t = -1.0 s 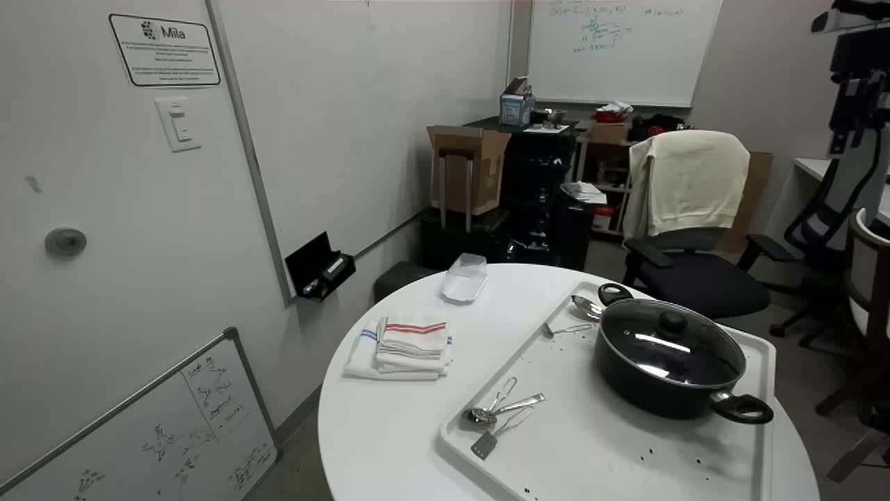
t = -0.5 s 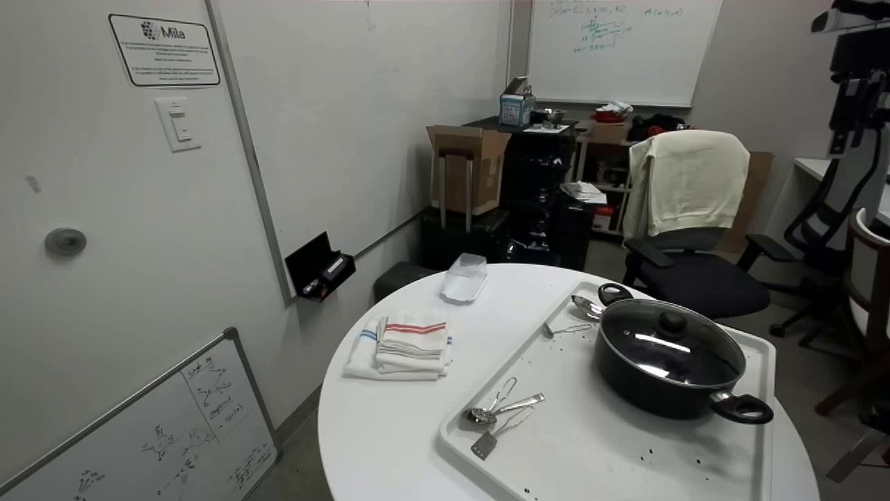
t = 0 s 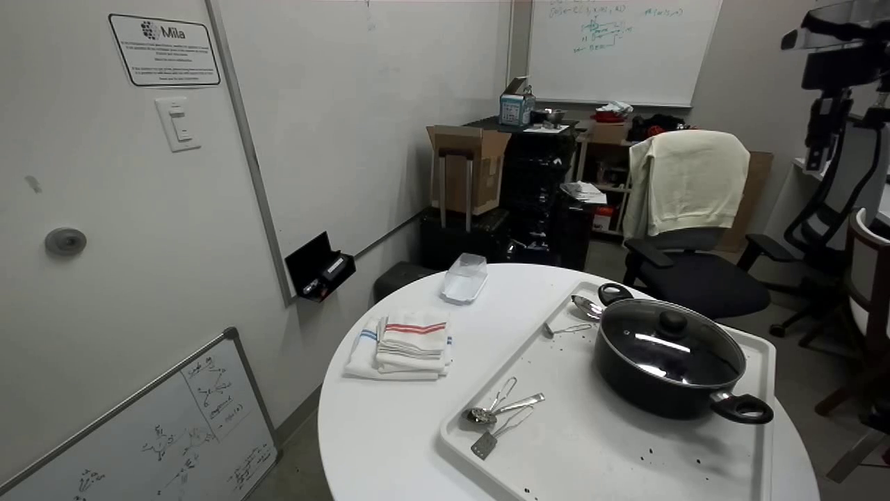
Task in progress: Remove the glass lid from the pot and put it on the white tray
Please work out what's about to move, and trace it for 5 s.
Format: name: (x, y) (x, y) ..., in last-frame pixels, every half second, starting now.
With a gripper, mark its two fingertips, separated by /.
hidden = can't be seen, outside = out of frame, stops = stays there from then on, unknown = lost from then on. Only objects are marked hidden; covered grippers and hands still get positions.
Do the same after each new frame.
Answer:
glass lid with black knob: (672, 341) (672, 341) (672, 341) (672, 341) (672, 341) (672, 341) (671, 339) (670, 338) (671, 329) (668, 318) (658, 330)
gripper: (822, 160)/(813, 173) (763, 195)/(761, 213) (717, 239)/(721, 261) (691, 273)/(696, 297) (679, 294)/(687, 321) (669, 302)/(678, 330) (666, 313)/(671, 332) (664, 314)/(669, 330) (664, 308)/(669, 324) (661, 292)/(668, 308) (647, 302)/(657, 319)

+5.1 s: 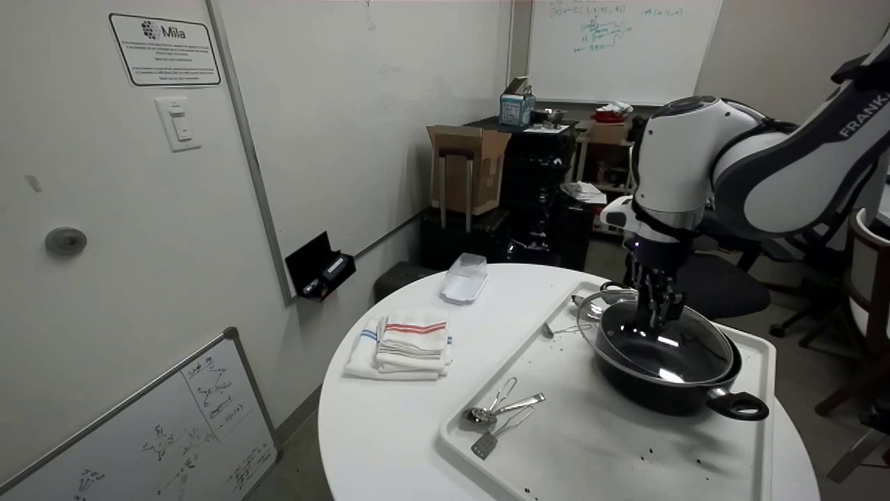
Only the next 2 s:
glass lid with black knob: (655, 334) (643, 372) (634, 413) (622, 442) (615, 459)
gripper: (642, 308)/(654, 326) (624, 340)/(645, 362) (614, 380)/(640, 404) (603, 408)/(628, 433) (594, 426)/(617, 451)

